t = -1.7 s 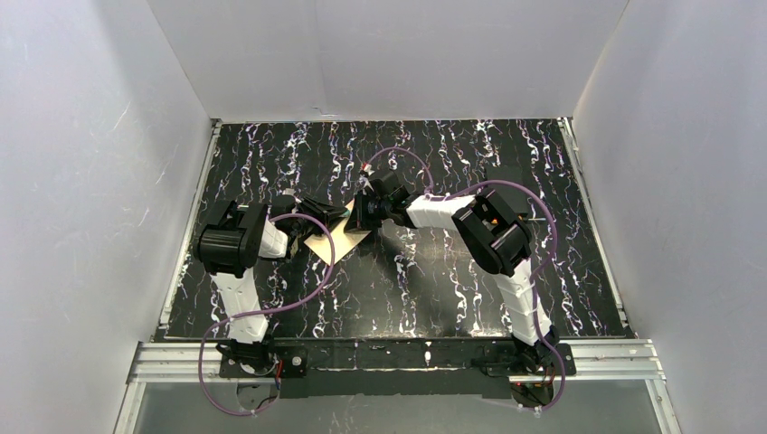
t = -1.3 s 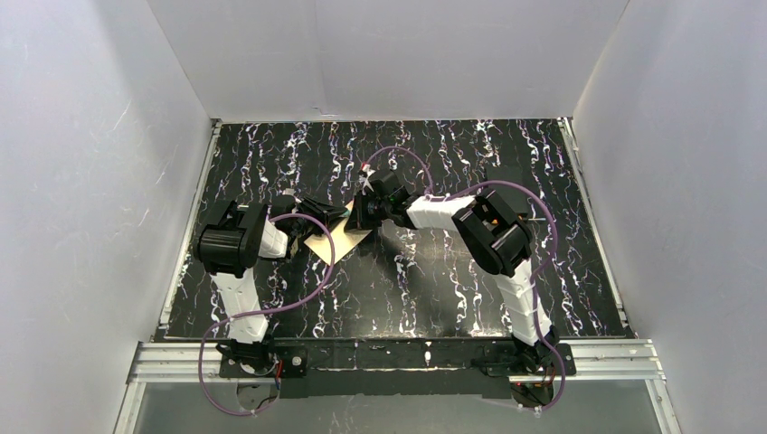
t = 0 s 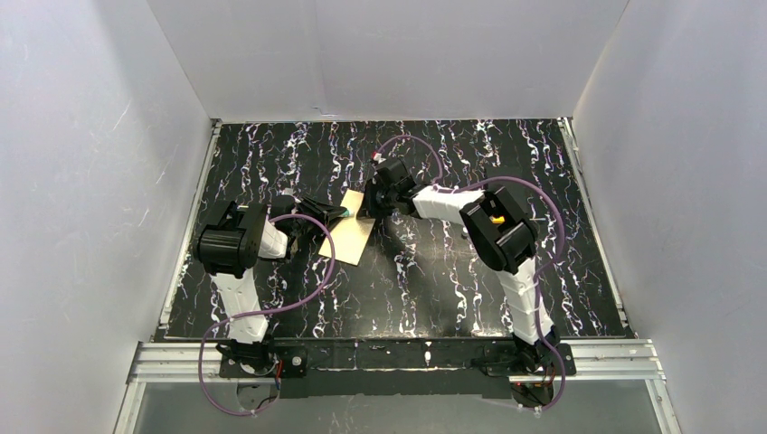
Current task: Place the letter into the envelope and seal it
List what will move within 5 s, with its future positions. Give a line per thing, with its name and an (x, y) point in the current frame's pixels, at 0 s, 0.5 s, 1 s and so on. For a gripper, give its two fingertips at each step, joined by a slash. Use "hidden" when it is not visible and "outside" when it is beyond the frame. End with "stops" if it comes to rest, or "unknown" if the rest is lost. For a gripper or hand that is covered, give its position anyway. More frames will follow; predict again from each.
green and white glue stick: (343, 213) (343, 213) (340, 213) (339, 215) hidden hidden hidden (337, 197) (344, 185) (349, 158) (347, 127)
robot's left gripper: (342, 214)/(343, 210) (342, 214)/(343, 210) (342, 214)/(342, 210) (341, 213)/(342, 209) (341, 213)/(342, 209) (341, 213)/(341, 209) (340, 213)/(340, 209) (339, 209)/(340, 205) (344, 181)/(346, 178) (352, 154)/(353, 151) (352, 130)/(354, 128)
robot's right gripper: (358, 216)/(359, 216) (357, 223)/(358, 223) (350, 230)/(351, 230) (341, 229)/(342, 229) (330, 239)/(330, 239) (340, 233)/(341, 233) (329, 243)/(330, 243) (340, 227)/(341, 227) (384, 186)/(397, 188) (379, 161)/(391, 169) (370, 116)/(369, 135)

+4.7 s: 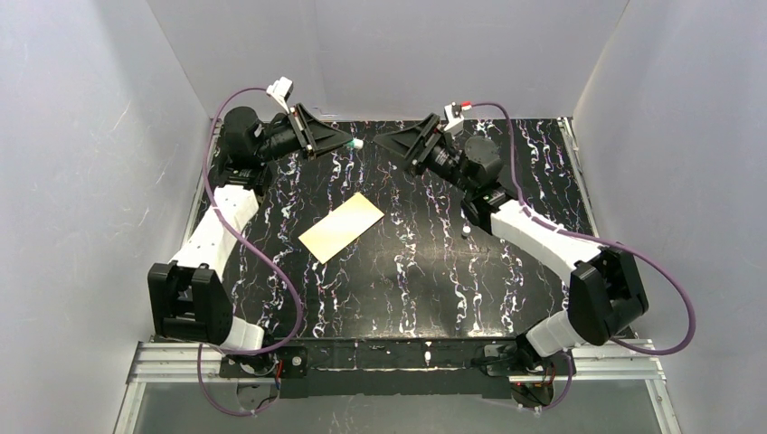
green and white glue stick: (348, 143) (346, 114) (356, 114) (355, 112) (353, 112) (352, 117) (370, 123) (368, 145) (361, 146) (352, 131) (341, 98)
robot's left gripper: (352, 139)/(352, 137) (351, 109)/(353, 109) (360, 105)/(363, 108) (359, 109)/(364, 111) (359, 109)/(364, 112) (349, 116)/(367, 126) (346, 129)/(370, 141) (361, 148)/(370, 150) (368, 148)/(369, 148) (363, 138)/(365, 138) (350, 93)/(352, 91)
robot's right gripper: (375, 139)/(380, 151) (350, 107)/(349, 132) (363, 91)/(359, 116) (365, 97)/(363, 116) (361, 104)/(360, 117) (361, 108)/(361, 114) (375, 110)/(379, 113) (361, 129)/(365, 128) (351, 128)/(354, 127) (368, 127)/(384, 132) (363, 112)/(360, 125)

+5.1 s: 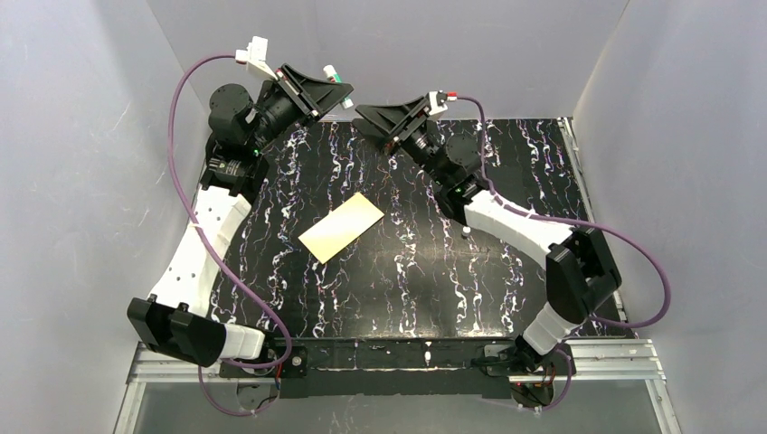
green and white glue stick: (338, 88) (339, 86) (339, 87) (335, 89) (336, 105) (335, 104) (336, 97) (339, 93) (339, 91) (339, 88) (333, 88)
robot's left gripper: (349, 88)/(351, 86) (349, 84)/(350, 81) (350, 88)/(351, 86) (349, 90)/(351, 88) (345, 109)/(347, 106) (343, 108)/(346, 104) (347, 99)/(349, 95) (349, 94)/(350, 91) (348, 92)/(350, 89) (348, 88)/(350, 85) (343, 87)/(344, 84)
robot's right gripper: (358, 106)/(354, 119) (350, 101)/(343, 110) (346, 101)/(343, 105) (341, 106)/(341, 108) (339, 128)/(344, 124) (362, 119)/(385, 116) (371, 102)/(364, 120) (361, 100)/(354, 117) (354, 97)/(350, 107) (343, 104)/(342, 109) (337, 103)/(340, 103)

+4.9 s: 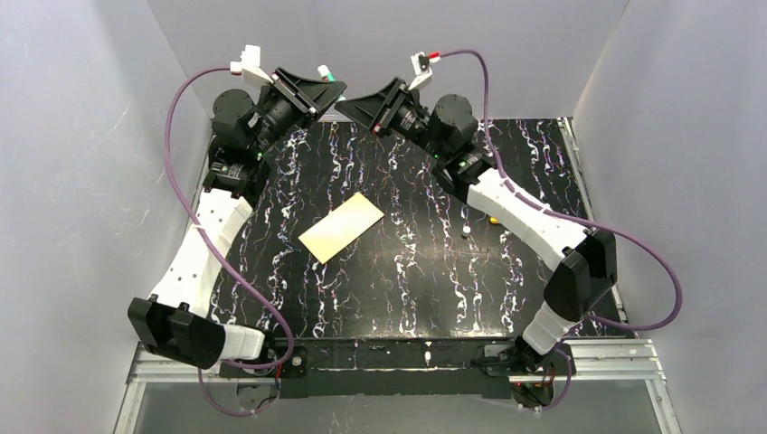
green and white glue stick: (333, 86) (328, 96) (345, 111) (356, 128) (357, 134) hidden hidden hidden hidden hidden (347, 210)
robot's left gripper: (344, 88)/(345, 84) (339, 97)/(341, 94) (353, 112)/(356, 112) (363, 131)/(365, 135) (363, 141)/(365, 145) (363, 144)/(365, 149) (360, 147)/(365, 154) (362, 155)/(363, 157) (353, 180)/(356, 183) (350, 211)/(353, 214) (351, 217)/(354, 220)
robot's right gripper: (337, 104)/(340, 105) (335, 115)/(341, 110) (358, 137)/(382, 119) (358, 138)/(376, 129) (355, 127)/(370, 126) (344, 134)/(362, 133) (349, 138)/(354, 138) (348, 139)/(353, 140) (402, 130)/(428, 139) (471, 208)/(502, 217) (465, 225)/(485, 229)

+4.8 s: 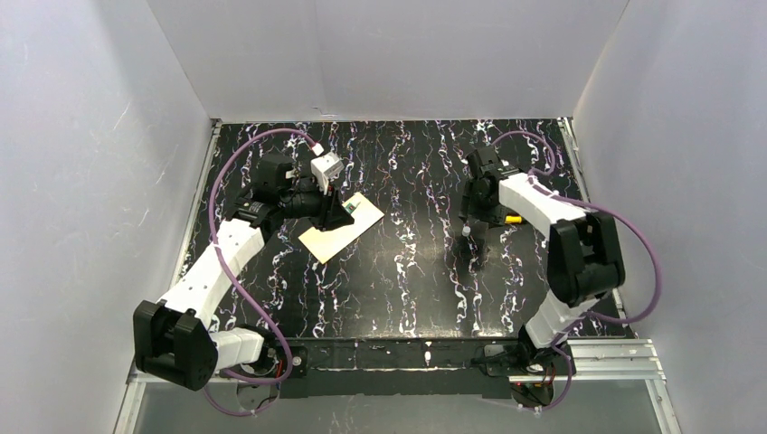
green and white glue stick: (346, 210) (348, 210) (349, 211) (350, 210) (359, 193) (364, 189) (365, 189) (366, 189) (364, 192) stops
small white cap: (466, 230) (466, 230) (466, 230) (459, 225) (402, 188) (384, 180) (381, 183) (377, 184) (373, 188) (369, 195) (373, 195)
robot's left gripper: (351, 216)/(354, 219) (352, 218)/(355, 221) (352, 218)/(354, 221) (353, 218)/(356, 221) (360, 203)/(362, 207) (365, 197)/(366, 201) (365, 196)/(366, 201) (366, 197)/(368, 201) (366, 198)/(367, 203) (361, 205)/(363, 210) (366, 205)/(368, 210)
robot's right gripper: (466, 221)/(489, 226) (464, 228)/(477, 230) (465, 230)/(473, 231) (458, 225)/(464, 226) (403, 172)/(405, 173) (385, 177)/(387, 179) (384, 180)/(385, 182) (378, 180)/(380, 182) (376, 184)/(378, 185) (369, 196)/(371, 197) (370, 196)/(372, 197)

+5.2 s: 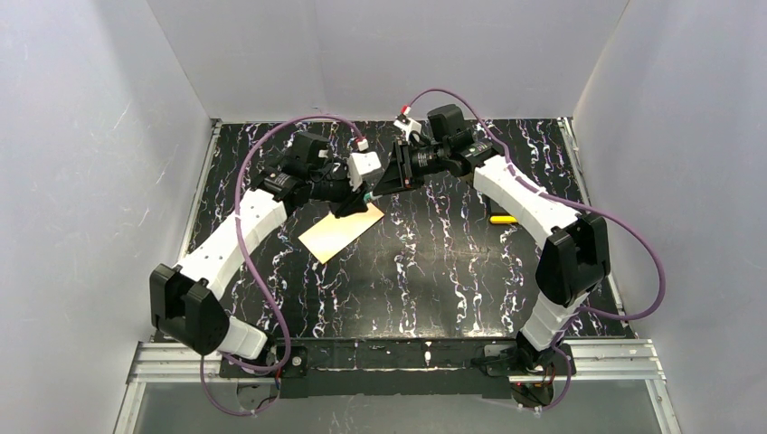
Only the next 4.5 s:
green and white glue stick: (367, 198) (372, 193) (376, 187) (388, 200) (405, 200) (403, 223) stops
small white cap: (375, 194) (380, 189) (385, 184) (396, 195) (411, 194) hidden hidden hidden (410, 216) (410, 216)
robot's left gripper: (368, 202)/(370, 207) (372, 199)/(374, 204) (376, 198)/(378, 203) (388, 204)/(390, 210) (403, 210)/(406, 213) (408, 228)/(413, 229) (406, 231)/(414, 234) (402, 220)/(418, 225) (323, 171)/(365, 180) (137, 220)/(183, 219)
robot's right gripper: (371, 195)/(374, 195) (373, 192)/(377, 192) (379, 189)/(382, 189) (392, 146)/(404, 159) (454, 161)/(475, 176) (480, 201)/(504, 215) (473, 210)/(498, 222) (472, 198)/(499, 211) (491, 180)/(524, 192) (540, 137)/(579, 154)

